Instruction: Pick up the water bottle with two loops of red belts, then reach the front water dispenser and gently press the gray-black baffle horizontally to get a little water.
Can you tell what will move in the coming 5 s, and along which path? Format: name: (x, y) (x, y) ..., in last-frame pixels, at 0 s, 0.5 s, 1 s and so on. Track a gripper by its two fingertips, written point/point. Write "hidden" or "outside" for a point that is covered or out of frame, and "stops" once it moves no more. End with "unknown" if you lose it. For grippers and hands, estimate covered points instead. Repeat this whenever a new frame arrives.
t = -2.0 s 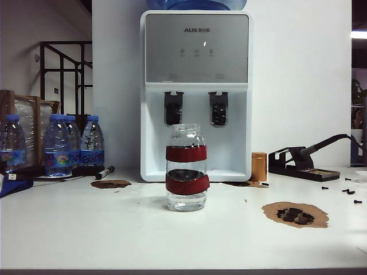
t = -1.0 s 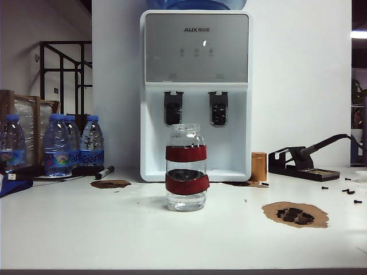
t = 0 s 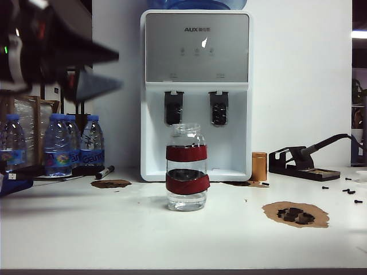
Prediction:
clear bottle with two red bands: (186, 168) (186, 168) (186, 168) (186, 168) (189, 167) (190, 159) (184, 134) (180, 135) (170, 136) (157, 133) (155, 134)
white water dispenser: (196, 94) (196, 94) (196, 94) (196, 94) (196, 94) (196, 94) (196, 94) (196, 94) (191, 94) (184, 93) (184, 93)
robot's left gripper: (125, 84)/(117, 55) (133, 163)/(125, 149) (158, 171)/(160, 173) (175, 170)/(187, 178) (193, 178)/(209, 189) (198, 174)/(212, 181) (187, 144)/(207, 147) (177, 147)/(198, 150) (159, 154)/(179, 156) (153, 145)/(174, 147) (152, 148)/(173, 149)

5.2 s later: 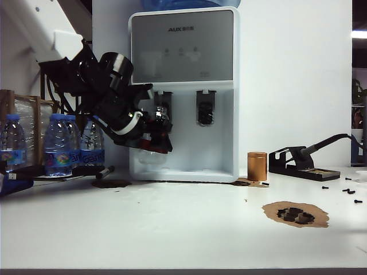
clear bottle with two red bands: (155, 135) (155, 121) (161, 117) (191, 138) (191, 177) stops
robot's left gripper: (154, 148)/(175, 149) (150, 145)/(171, 144) (174, 134)/(193, 130) (205, 163)/(230, 165) (199, 188)/(225, 199) (196, 191)/(222, 202) (191, 209)/(226, 227) (159, 219)/(184, 244) (27, 45)/(30, 46) outside outside
robot's right gripper: outside outside outside (366, 85)/(366, 85) outside outside outside stops

